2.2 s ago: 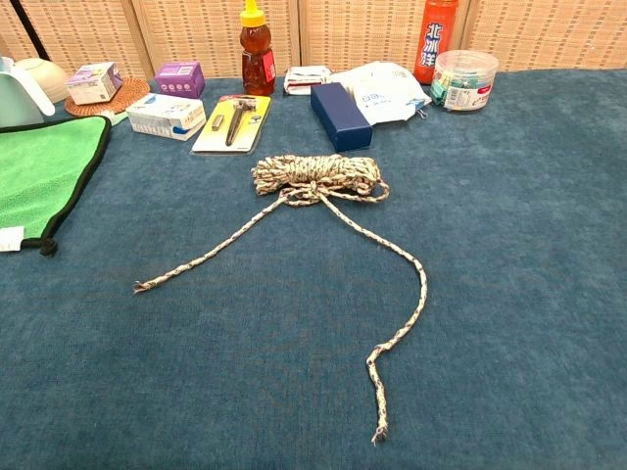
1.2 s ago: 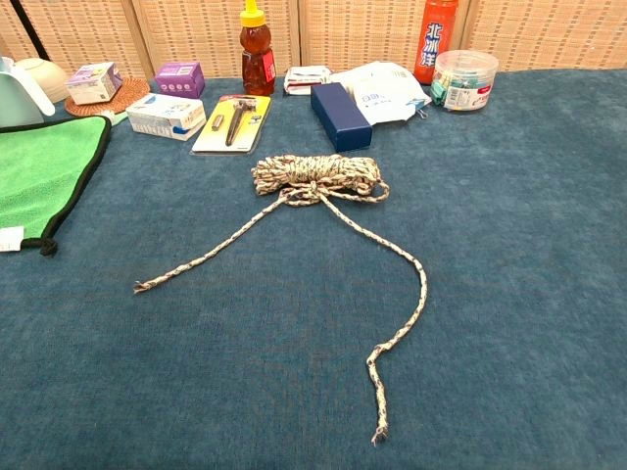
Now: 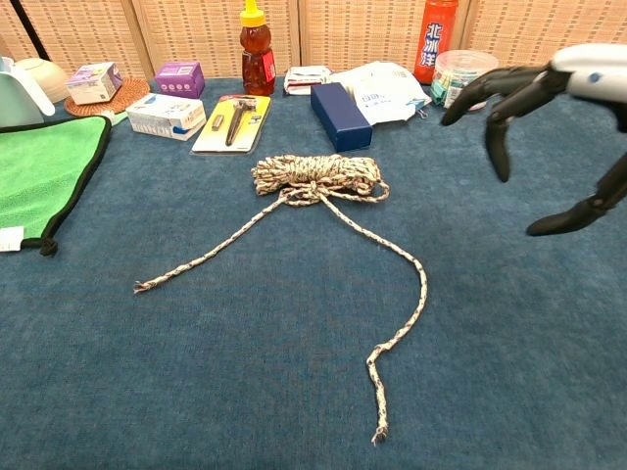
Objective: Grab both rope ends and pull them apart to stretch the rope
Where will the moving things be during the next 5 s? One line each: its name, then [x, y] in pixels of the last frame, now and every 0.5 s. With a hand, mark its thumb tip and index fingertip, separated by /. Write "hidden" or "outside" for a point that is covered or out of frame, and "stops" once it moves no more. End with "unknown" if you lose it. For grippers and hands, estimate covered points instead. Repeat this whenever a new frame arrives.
right robot hand: [529, 231]/[504, 179] [472, 262]/[440, 215] [444, 274]/[426, 253] [426, 279]/[415, 272] [425, 292]/[411, 284] [425, 301]/[411, 295] [429, 309]/[416, 304] [430, 314]/[422, 309] [431, 315]/[427, 312] [430, 310]/[427, 306] [436, 270]/[433, 265]

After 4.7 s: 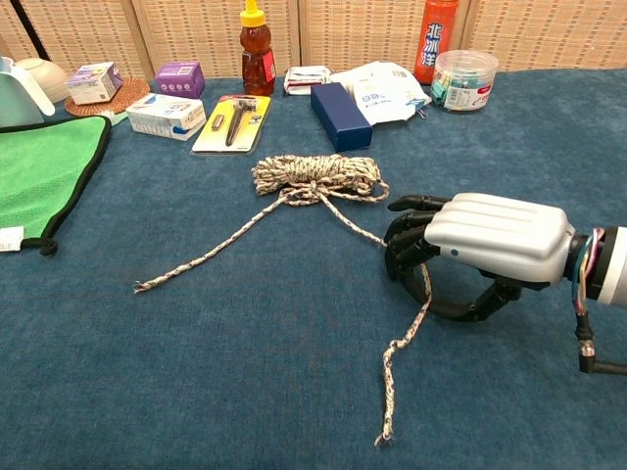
beige braided rope bundle: [320, 198] [322, 195] [325, 191] [327, 191] [328, 191] [328, 191] [331, 191] stops
left robot hand: outside outside [35, 200]/[102, 174] [106, 229]/[161, 216] [132, 255]/[193, 239] [153, 269]/[233, 234] [188, 273]/[265, 238] [224, 282]/[275, 265] [224, 279]/[249, 272] [220, 275]/[241, 271] [217, 273]/[249, 262]
right robot hand: [429, 306]/[426, 302] [440, 246]/[438, 241] [471, 223]/[469, 218] [483, 223]/[482, 217] [488, 229]/[486, 223] [491, 232]/[488, 226] [499, 231]/[496, 225] [506, 228]/[505, 223] [505, 230]/[503, 225] stops

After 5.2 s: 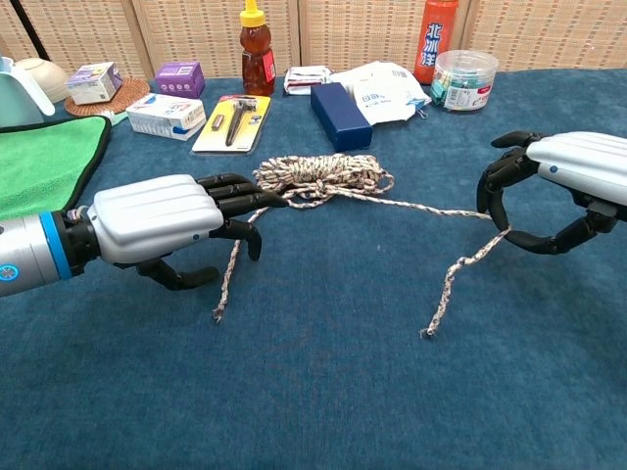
beige braided rope bundle: [335, 190] [335, 190] [336, 190] [336, 190] [337, 190] [338, 190] [338, 190] [337, 190] [334, 188] [330, 181] [327, 174]
left robot hand: [217, 272]/[254, 258] [219, 271]/[246, 262] [220, 274]/[248, 258] [222, 280]/[248, 261] [227, 281]/[245, 268] [232, 279]/[241, 275] [223, 279]/[229, 277] [207, 274]/[211, 275] [179, 250]/[181, 254] [109, 200]/[111, 202] [48, 145]/[50, 147]
right robot hand: [506, 235]/[505, 229] [509, 237]/[506, 231] [511, 237]/[509, 231] [514, 236]/[512, 231] [517, 236]/[514, 230] [520, 236]/[518, 231] [520, 236]/[518, 231] [519, 236]/[517, 231] [520, 228]/[518, 223] [540, 189]/[539, 184] [584, 140]/[583, 133]

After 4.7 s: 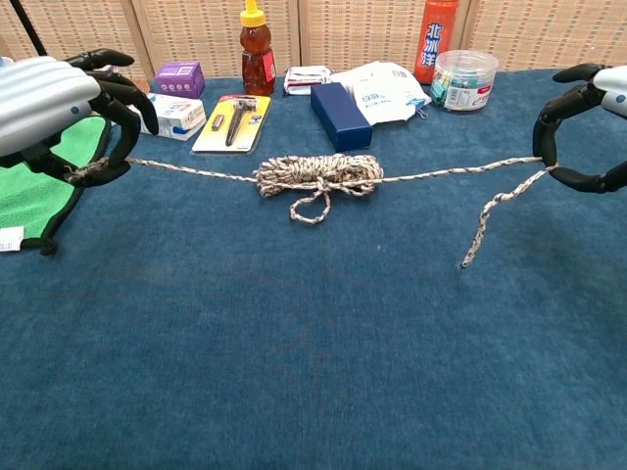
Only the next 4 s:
beige braided rope bundle: [328, 178] [325, 171] [324, 166] [321, 163] [317, 170] [315, 178] [317, 189] stops
left robot hand: [83, 179]/[87, 181] [24, 122]/[25, 124] outside outside outside [37, 67]/[0, 61] [90, 144]/[125, 51] [45, 165]/[97, 34] outside
right robot hand: [552, 170]/[551, 164] [605, 119]/[605, 113] outside outside outside outside [599, 130]/[577, 52] outside outside

